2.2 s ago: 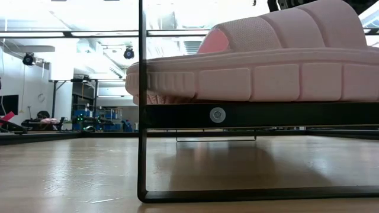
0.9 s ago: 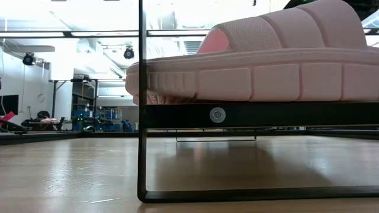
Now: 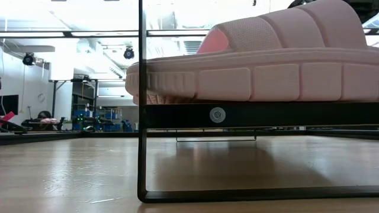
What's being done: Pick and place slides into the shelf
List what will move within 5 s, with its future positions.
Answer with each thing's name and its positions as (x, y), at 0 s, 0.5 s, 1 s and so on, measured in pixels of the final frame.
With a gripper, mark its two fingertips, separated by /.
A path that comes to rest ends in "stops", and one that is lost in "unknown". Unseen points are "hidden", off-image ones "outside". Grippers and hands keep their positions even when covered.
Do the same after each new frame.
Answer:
pink slide sandal: (269, 61) (262, 56) stops
black metal shoe shelf: (258, 108) (249, 109) stops
robot's right gripper: (280, 91)/(281, 93) (276, 104)/(278, 106) (275, 105)/(278, 109) (274, 105)/(277, 110) (275, 103)/(282, 114) (274, 103)/(282, 116) (276, 103)/(284, 116) (278, 93)/(285, 103) (247, 44)/(251, 56) outside/(263, 3) outside

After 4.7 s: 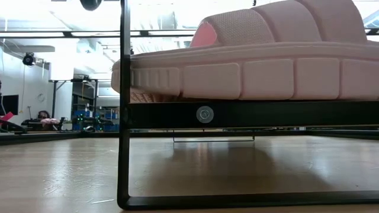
robot's left gripper: outside outside outside outside (94, 9)/(94, 9) (94, 19)/(94, 19) (93, 31)/(93, 31) (94, 32)/(94, 32) (93, 49)/(93, 49) (92, 59)/(92, 59) (93, 62)/(93, 62)
robot's right gripper: outside outside outside outside (290, 1)/(290, 1) (289, 10)/(289, 10) (292, 20)/(292, 20) (288, 33)/(288, 33) (287, 56)/(287, 56) (288, 62)/(288, 62) (289, 60)/(289, 60)

